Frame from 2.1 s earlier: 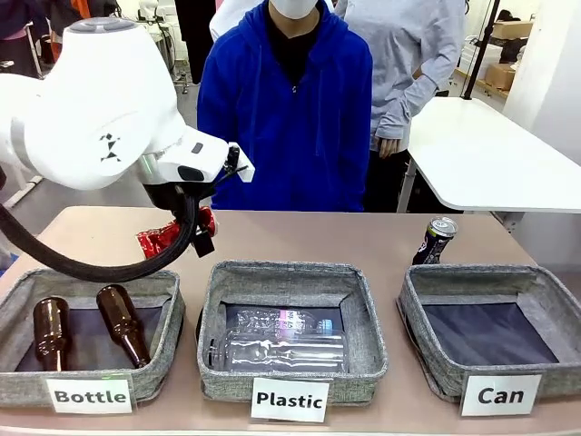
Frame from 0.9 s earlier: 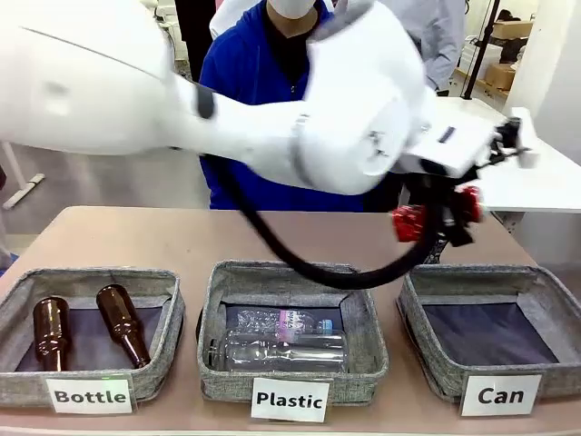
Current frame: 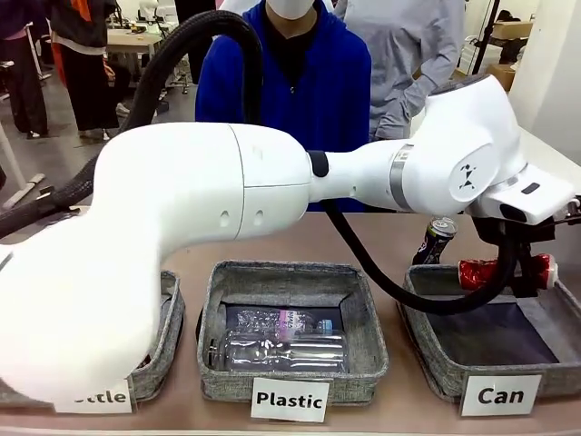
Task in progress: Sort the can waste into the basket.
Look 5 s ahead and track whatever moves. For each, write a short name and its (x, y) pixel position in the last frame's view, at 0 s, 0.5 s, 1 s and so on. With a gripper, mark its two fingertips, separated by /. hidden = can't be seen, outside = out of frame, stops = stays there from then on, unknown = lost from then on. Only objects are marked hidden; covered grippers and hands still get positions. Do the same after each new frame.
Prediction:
crushed red can: (507, 273) (523, 313) (540, 337) stops
robot's left gripper: (536, 305)/(534, 281) (534, 302)/(531, 263) (531, 283)/(527, 247) (485, 198)/(482, 170) (329, 208)/(327, 191) (180, 175)/(188, 200) (68, 187)/(80, 223) (92, 196)/(101, 230) stops
robot's right gripper: outside outside outside outside (576, 259)/outside (493, 228)/(513, 183) (480, 225)/(497, 181) (479, 225)/(497, 181) (479, 225)/(497, 181) (478, 216)/(492, 188) (462, 209)/(456, 221)

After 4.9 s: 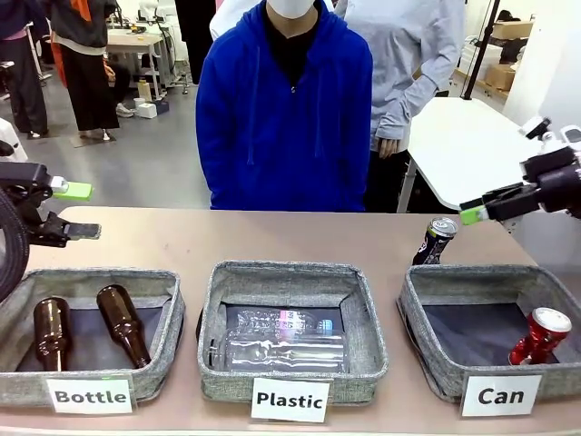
crushed black can: (434, 244) (434, 244) (434, 244) (434, 244) (434, 244) (432, 244) (431, 243) (431, 243) (432, 243) (432, 241) (436, 227)
robot's right gripper: (461, 210)/(459, 218) (463, 209)/(456, 222) (503, 201)/(514, 216) (477, 218)/(485, 238) (447, 226)/(453, 246) (435, 232)/(441, 252) (427, 235)/(435, 255) (424, 237)/(434, 256) (420, 240)/(429, 254) (419, 247)/(421, 250) (418, 240)/(423, 247)

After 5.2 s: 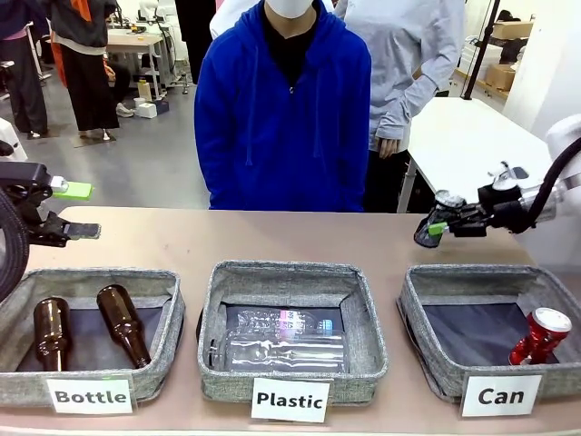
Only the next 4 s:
crushed black can: (438, 219) (493, 193) (529, 255) (511, 287) (474, 308) (464, 320) stops
robot's right gripper: (424, 224)/(428, 231) (476, 188)/(479, 197) (527, 268)/(539, 285) (514, 284)/(541, 316) (520, 283)/(546, 320) (507, 263)/(525, 298) (453, 216)/(459, 219) (447, 197)/(454, 173) (445, 201)/(450, 182)

